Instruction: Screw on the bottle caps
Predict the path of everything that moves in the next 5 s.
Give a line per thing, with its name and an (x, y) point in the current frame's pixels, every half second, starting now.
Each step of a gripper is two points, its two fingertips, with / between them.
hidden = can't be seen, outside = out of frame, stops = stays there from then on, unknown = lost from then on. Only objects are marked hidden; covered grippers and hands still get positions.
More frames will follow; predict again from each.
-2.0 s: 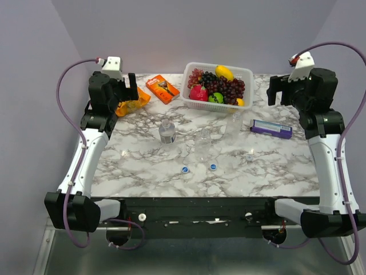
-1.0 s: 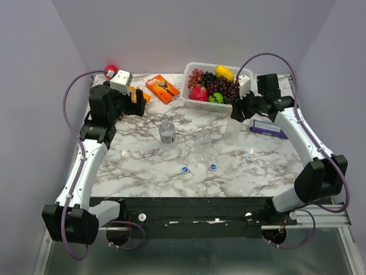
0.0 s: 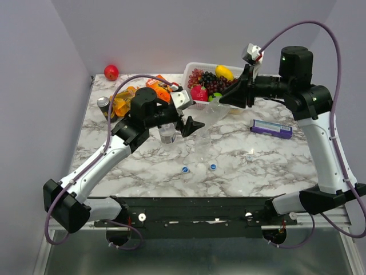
clear plastic bottle: (213, 113) (210, 110) (204, 111) (174, 91) (161, 87) (143, 78) (140, 78) stops
clear plastic bottle: (203, 145) (203, 145) (203, 145) (203, 145) (203, 145) (203, 145) (203, 145) (202, 144) (201, 140) (198, 133) (195, 130)
robot's left gripper: (196, 103)/(205, 123) (206, 110)/(211, 128) (204, 116)/(208, 130) (170, 98)/(181, 109) (157, 96)/(170, 103) (140, 90)/(154, 94) (137, 90)/(152, 94) (140, 93)/(154, 97) stops
robot's right gripper: (220, 98)/(222, 93) (215, 95)/(217, 90) (211, 102)/(216, 86) (224, 128)/(231, 113) (222, 168)/(222, 154) (209, 162)/(215, 153) (208, 159)/(215, 148) (203, 137)/(211, 125) (201, 132)/(204, 126) (194, 119)/(197, 113) (192, 120)/(195, 115)

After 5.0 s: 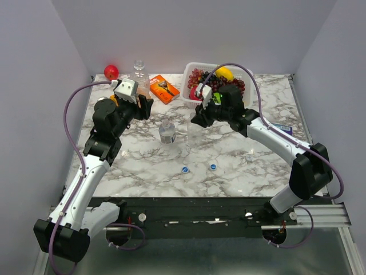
clear plastic bottle: (140, 81) (139, 81) (140, 82) (140, 85) (138, 92) (136, 96) (135, 97) (151, 101) (157, 103) (154, 105) (151, 106)
robot's left gripper: (139, 94)/(153, 98) (139, 94)/(152, 99) (139, 94)/(152, 99) (139, 97)/(152, 102) (137, 105)/(151, 109) (135, 106)/(148, 111) (134, 108)/(147, 112) (143, 110)/(156, 116) (161, 113)/(171, 121) (153, 113)/(165, 121) (151, 113)/(162, 122)
robot's right gripper: (192, 120)/(195, 115) (191, 122)/(196, 114) (192, 123)/(198, 113) (201, 145)/(210, 134) (206, 172)/(216, 166) (207, 171)/(217, 166) (209, 168)/(216, 165) (214, 161)/(218, 158) (212, 167)/(220, 157) (211, 172)/(219, 164) (211, 170)/(217, 163)

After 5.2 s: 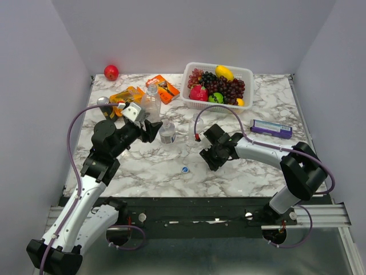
clear plastic bottle: (150, 106) (149, 105) (168, 122) (189, 141) (203, 154) (205, 156) (204, 156) (203, 155) (201, 157) (198, 159) (198, 160)
blue and white bottle cap: hidden hidden hidden (230, 139) (226, 141) (219, 142) (214, 143) (212, 144) (210, 147) (209, 150) (209, 151)
robot's left gripper: (151, 113)/(162, 121) (149, 113)/(161, 121) (150, 114)/(162, 123) (185, 133)/(191, 146) (209, 157)/(213, 170) (208, 155)/(213, 168) (207, 154)/(212, 167) (205, 153)/(211, 166) (203, 152)/(208, 164) (199, 154)/(205, 166) (199, 154)/(204, 167)
robot's right gripper: (211, 169)/(217, 163) (211, 170)/(215, 165) (212, 169)/(216, 165) (222, 149)/(225, 142) (222, 142)/(223, 133) (217, 149)/(216, 140) (215, 147)/(213, 139) (214, 146)/(211, 138) (212, 147)/(209, 139) (212, 153)/(209, 146) (212, 155)/(209, 148)

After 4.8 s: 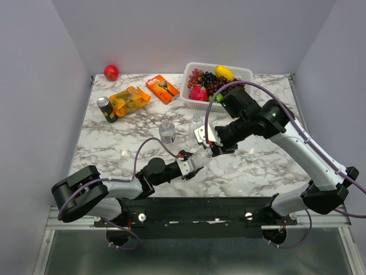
blue and white bottle cap: (209, 151) (209, 152) (210, 155) (209, 155) (209, 156) hidden hidden hidden hidden hidden (203, 141)
robot's right gripper: (212, 154)/(209, 147) (211, 156)/(207, 149) (213, 160)/(210, 153) (214, 160)/(212, 152) (210, 159)/(208, 151) (208, 159)/(205, 152) (205, 157)/(205, 150) (204, 154)/(204, 145) (202, 156)/(203, 137) (210, 157)/(210, 133) (204, 154)/(202, 133)

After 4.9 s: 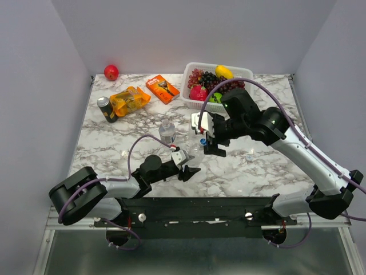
robot's right gripper: (204, 152)/(203, 130) (204, 158)/(201, 140) (203, 159)/(199, 141) (202, 159)/(200, 143) (204, 159)/(202, 135) (200, 158)/(196, 134) (201, 160)/(197, 136) (200, 160)/(197, 137) (198, 158)/(195, 135) (198, 154)/(199, 130) (202, 150)/(205, 130)

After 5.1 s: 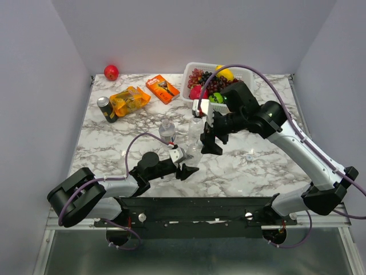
blue and white bottle cap: hidden hidden hidden hidden hidden hidden hidden (203, 151) (202, 143) (202, 138) (204, 139)
robot's right gripper: (202, 151)/(204, 131) (200, 150)/(202, 135) (203, 149)/(203, 142) (207, 151)/(207, 144) (208, 152)/(207, 145) (205, 155)/(204, 148) (204, 161)/(202, 150) (201, 164)/(198, 143) (199, 142)/(202, 119) (215, 153)/(214, 132) (211, 156)/(208, 131)

